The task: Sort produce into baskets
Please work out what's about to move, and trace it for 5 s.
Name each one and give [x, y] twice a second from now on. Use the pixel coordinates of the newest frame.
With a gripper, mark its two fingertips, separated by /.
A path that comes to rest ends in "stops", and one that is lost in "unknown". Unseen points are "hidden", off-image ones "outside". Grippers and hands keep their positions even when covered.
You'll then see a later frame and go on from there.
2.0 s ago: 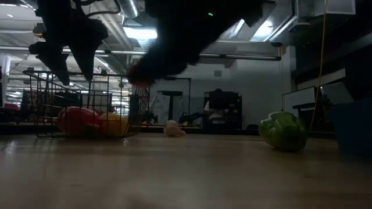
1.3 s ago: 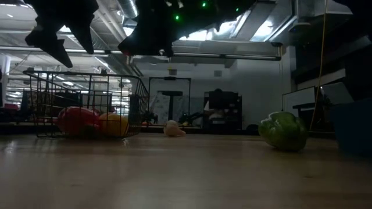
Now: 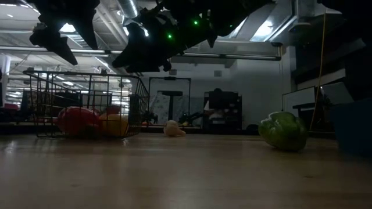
robot's left gripper: [77, 64]/[96, 50] [78, 64]/[96, 51] [80, 63]/[98, 51] [80, 63]/[98, 51] [81, 63]/[98, 51] [81, 63]/[99, 51] [82, 62]/[100, 51] [82, 62]/[100, 51] [119, 38]/[133, 17] [149, 37]/[163, 16] [165, 53]/[181, 37]
robot's right gripper: [116, 60]/[128, 66] [131, 45]/[143, 49] [182, 37]/[186, 39] [175, 89]/[178, 91] [168, 114]/[176, 114] [166, 112]/[175, 113] [167, 106]/[173, 106] [169, 106]/[169, 106] [170, 99]/[170, 100] [177, 50]/[177, 50] outside

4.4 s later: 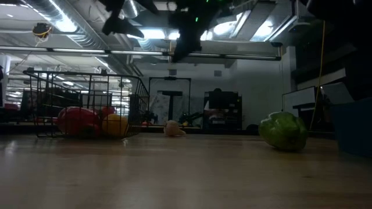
white garlic bulb: [173, 129] [173, 129] [173, 129] [173, 129] [173, 129] [173, 129] [175, 127] [181, 115] [201, 88] [220, 61] [225, 54]
robot's left gripper: [144, 35]/[158, 14] [160, 51]/[175, 33] [176, 73]/[192, 66] [166, 106]/[182, 106] [169, 114]/[179, 117] [166, 128]/[176, 133] [168, 129]/[174, 132] [176, 119]/[183, 117] [192, 83]/[198, 73] [214, 65]/[219, 49] [223, 58]/[228, 41]
robot's right gripper: [173, 62]/[173, 62] [211, 1]/[211, 1] outside [259, 19]/[259, 19] [259, 57]/[259, 57] [254, 67]/[254, 67] [253, 68]/[252, 70] [253, 67]/[251, 71] [237, 52]/[234, 56] [241, 35]/[230, 45] [242, 42]/[231, 51]

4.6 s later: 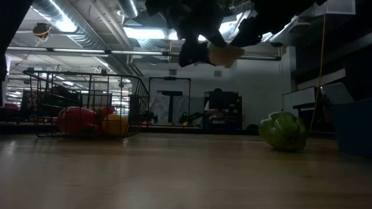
white garlic bulb: [224, 55] [225, 53] [226, 52] [227, 50] [244, 56] [312, 54] [355, 70] hidden hidden hidden hidden
robot's left gripper: [217, 62]/[222, 46] [223, 58]/[228, 41] [223, 58]/[228, 41] [222, 59]/[228, 41] [211, 58]/[216, 36] outside [130, 1]/outside [107, 19]/outside [95, 30]/[79, 13] [96, 44]/[86, 35] [97, 57]/[91, 53]
robot's right gripper: [241, 35]/[230, 45] [243, 45]/[231, 54] [238, 49]/[234, 52] [237, 50]/[236, 51] [250, 57]/[249, 58] [325, 56]/[323, 57] outside outside outside [312, 40]/[312, 62] [264, 80]/[278, 90]

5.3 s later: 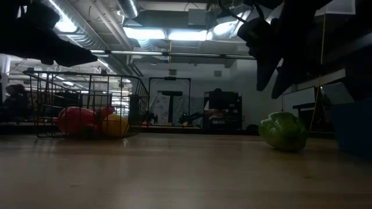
robot's right gripper: [261, 88]/[274, 97] [259, 87]/[273, 96] [260, 88]/[276, 96] [257, 83]/[275, 93] [257, 75]/[302, 98] [255, 104]/[311, 123] [259, 121]/[318, 139] [264, 125]/[323, 140] [256, 123]/[311, 139] [259, 129]/[317, 144] [260, 131]/[312, 144]

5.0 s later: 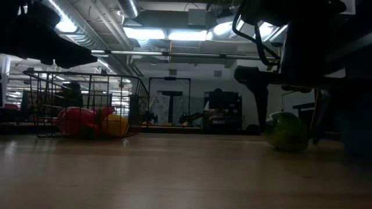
green bell pepper: [285, 132] [284, 129] [274, 100] [300, 61] [348, 41] hidden hidden hidden hidden hidden hidden
robot's right gripper: [260, 131]/[312, 144] [270, 131]/[295, 138] [263, 106]/[286, 111] [290, 59]/[314, 60] outside outside outside [313, 1]/[343, 15] outside outside outside

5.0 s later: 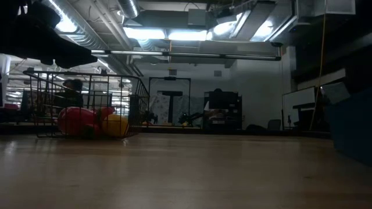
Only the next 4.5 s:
robot's right gripper: outside outside [268, 16]/[268, 17] [297, 28]/[297, 28] [300, 37]/[300, 37] [293, 53]/[293, 53] [292, 58]/[292, 58] [292, 60]/[292, 60] stops

